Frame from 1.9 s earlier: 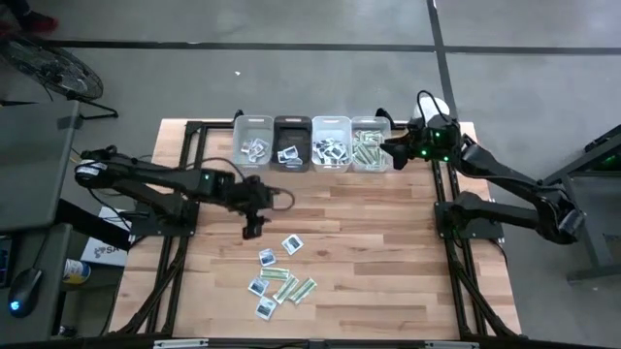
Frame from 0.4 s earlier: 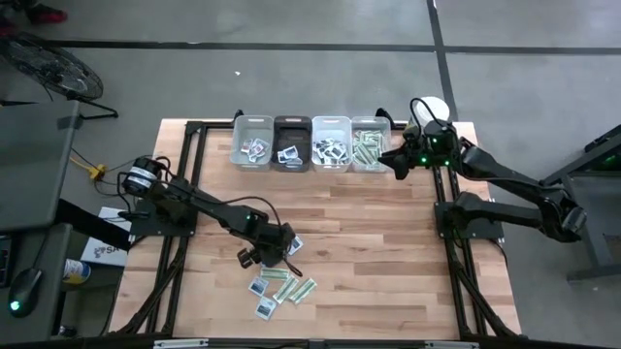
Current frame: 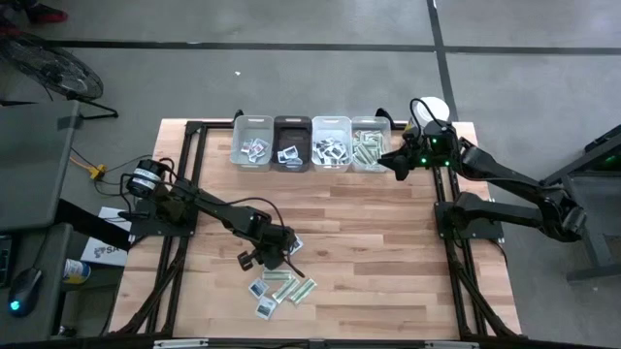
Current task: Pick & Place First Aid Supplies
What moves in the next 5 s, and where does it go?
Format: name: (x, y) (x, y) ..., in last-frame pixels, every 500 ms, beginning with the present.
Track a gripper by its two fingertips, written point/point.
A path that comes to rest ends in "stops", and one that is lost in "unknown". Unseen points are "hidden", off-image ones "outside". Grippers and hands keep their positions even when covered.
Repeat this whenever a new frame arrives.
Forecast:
blue square packet: hidden hidden hidden hidden (310, 182) (301, 162) (288, 153) hidden hidden hidden hidden
robot's left gripper: (274, 259)/(269, 262) (271, 262)/(271, 262) (278, 251)/(278, 251) (307, 226)/(307, 226) (315, 192)/(315, 192) (300, 151)/(300, 151) (282, 137)/(282, 137) (286, 139)/(286, 139) (286, 144)/(288, 144) (287, 147)/(293, 148) (295, 179)/(298, 184)

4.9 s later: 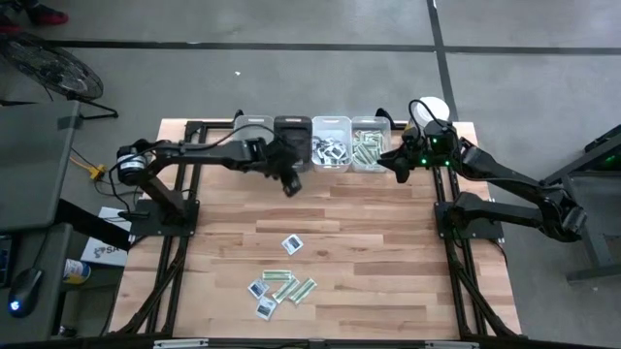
white packet with dark label: (292, 244) (292, 244) (292, 244) (292, 244) hidden hidden hidden hidden (343, 170) stops
robot's left gripper: (296, 172)/(299, 177) (295, 214)/(297, 220) (290, 228)/(293, 234) (290, 235)/(296, 248) (283, 237)/(290, 248) (283, 246)/(285, 248) (285, 235)/(286, 235) (319, 189)/(319, 189) (338, 163)/(338, 163) stops
robot's right gripper: (376, 161)/(379, 157) (377, 162)/(379, 157) (377, 167)/(380, 161) (380, 172)/(382, 167) (380, 174)/(383, 169) (381, 175)/(383, 170) (381, 183)/(381, 177) (370, 179)/(369, 171) (360, 171)/(360, 162) (347, 174)/(347, 165) (347, 169)/(348, 161)

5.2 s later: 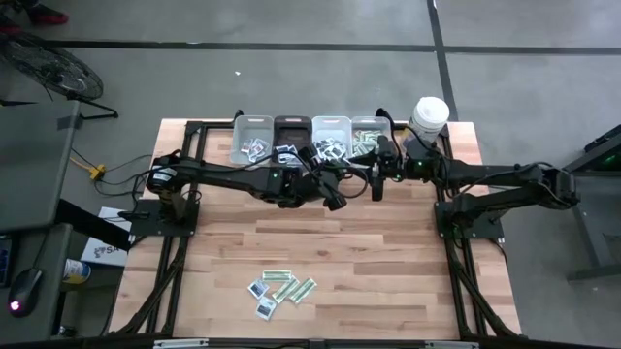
white packet with dark label: (345, 166) (345, 166) (345, 165) (343, 161) (338, 153) (331, 148) stops
robot's left gripper: (340, 165)/(340, 165) (340, 166)/(340, 166) (340, 166)/(340, 167) (326, 158)/(329, 165) (284, 147)/(288, 154) (273, 153)/(277, 160) (287, 189)/(289, 196) (282, 205)/(284, 212) (272, 233)/(273, 239) (253, 257)/(255, 262) (250, 279)/(252, 285)
robot's right gripper: (347, 168)/(348, 161) (347, 166)/(347, 164) (347, 167)/(347, 167) (352, 162)/(352, 162) (345, 153)/(345, 153) (335, 142)/(335, 142) (335, 143)/(335, 143) (335, 145)/(336, 143) (344, 140)/(345, 135) (356, 141)/(358, 135) (361, 149)/(361, 143)

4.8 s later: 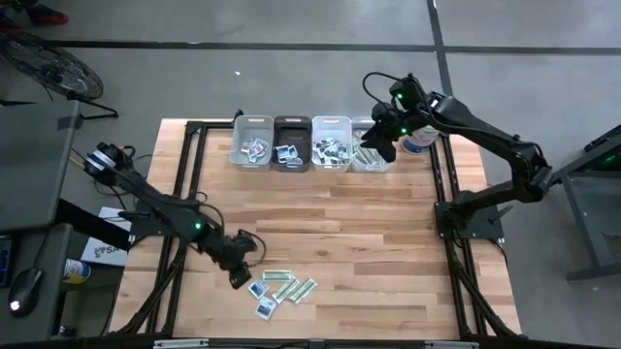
robot's left gripper: (247, 271)/(249, 277) (251, 291)/(250, 299) (249, 288)/(248, 295) (255, 281)/(250, 288) (257, 282)/(251, 287) (257, 285)/(252, 290) (259, 288)/(254, 294) (260, 288)/(256, 292) (260, 291)/(260, 291) (260, 283)/(260, 283) (271, 257)/(271, 257)

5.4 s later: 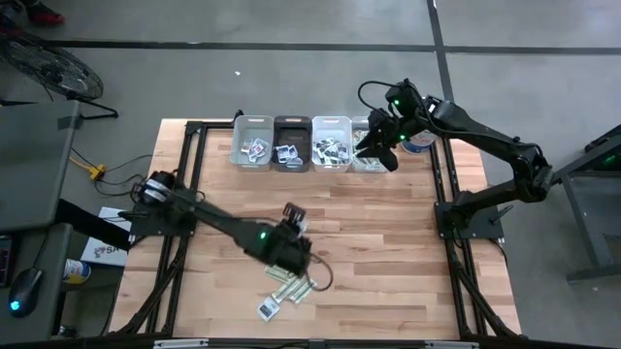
blue square packet: (301, 227) hidden (335, 148) (330, 145) (318, 144) (293, 150) (290, 152) stops
robot's left gripper: (298, 225)/(298, 225) (312, 178)/(312, 178) (329, 147)/(329, 147) (326, 140)/(326, 140) (310, 132)/(310, 132) (294, 137)/(294, 137) (292, 139)/(292, 139) (291, 144)/(291, 144) (292, 147)/(292, 147) (290, 146)/(291, 151) (284, 141)/(285, 147)
robot's right gripper: (357, 156)/(356, 149) (355, 154)/(354, 148) (348, 145)/(348, 140) (342, 142)/(342, 138) (347, 137)/(348, 133) (352, 130)/(353, 126) (362, 125)/(363, 121) (366, 121)/(367, 117) stops

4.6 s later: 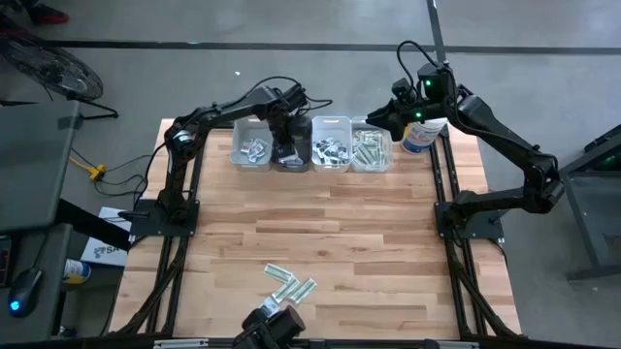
robot's left gripper: (289, 144)/(290, 149) (284, 143)/(284, 150) (277, 179)/(278, 187) (267, 238)/(270, 246) (258, 292)/(262, 299) (266, 309)/(270, 316) (268, 310)/(273, 317) (270, 313)/(274, 321) (262, 310)/(264, 314) (266, 306)/(266, 306) (274, 286)/(274, 286)
robot's right gripper: (366, 121)/(367, 117) (369, 126)/(370, 121) (378, 130)/(379, 124) (381, 135)/(382, 128) (381, 137)/(381, 131) (382, 137)/(382, 131) (384, 142)/(385, 137) stops

